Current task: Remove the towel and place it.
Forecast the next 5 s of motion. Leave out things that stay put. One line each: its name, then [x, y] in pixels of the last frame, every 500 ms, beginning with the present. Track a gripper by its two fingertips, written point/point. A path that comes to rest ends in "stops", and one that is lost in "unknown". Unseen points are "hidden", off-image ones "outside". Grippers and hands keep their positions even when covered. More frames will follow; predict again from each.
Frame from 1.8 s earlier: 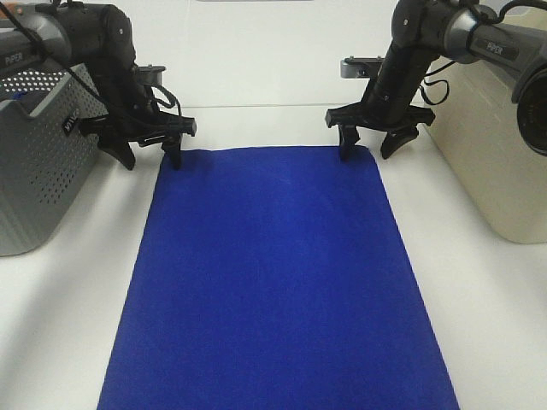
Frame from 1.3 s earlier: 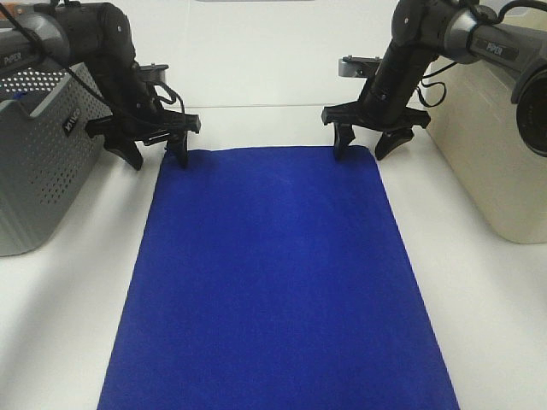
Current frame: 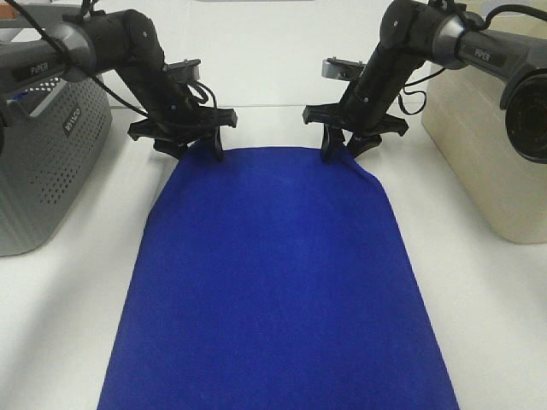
blue towel: [275, 292] [275, 292] [277, 290] [277, 280] [276, 269] [276, 261] [275, 259] [275, 259] [275, 261] stops
left gripper: [187, 159]/[220, 161] [204, 163]/[209, 164] [204, 157]/[209, 157] [206, 130]/[210, 129] [207, 102]/[212, 101] [208, 85]/[213, 84] [208, 88]/[213, 87] [208, 93]/[213, 92] [208, 102]/[213, 101] [208, 113]/[213, 112] [205, 116]/[213, 115]
right gripper: [325, 161]/[351, 156] [341, 161]/[345, 159] [347, 156]/[351, 155] [347, 129]/[351, 129] [346, 102]/[351, 102] [345, 84]/[350, 83] [341, 81]/[346, 81] [339, 86]/[344, 85] [340, 96]/[345, 95] [340, 102]/[345, 101] [339, 105]/[345, 104]

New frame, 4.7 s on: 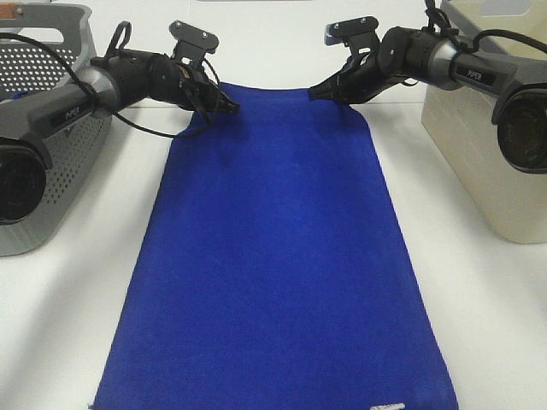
left gripper: [208, 117]/[213, 116] [203, 114]/[214, 115] [193, 111]/[219, 115] [191, 97]/[219, 98] [188, 82]/[218, 82] [160, 45]/[194, 49] [120, 0]/[154, 11] outside outside outside outside
right gripper: [339, 105]/[344, 104] [338, 105]/[346, 104] [332, 111]/[359, 106] [333, 104]/[362, 97] [335, 93]/[367, 85] [342, 68]/[379, 61] outside outside outside outside outside

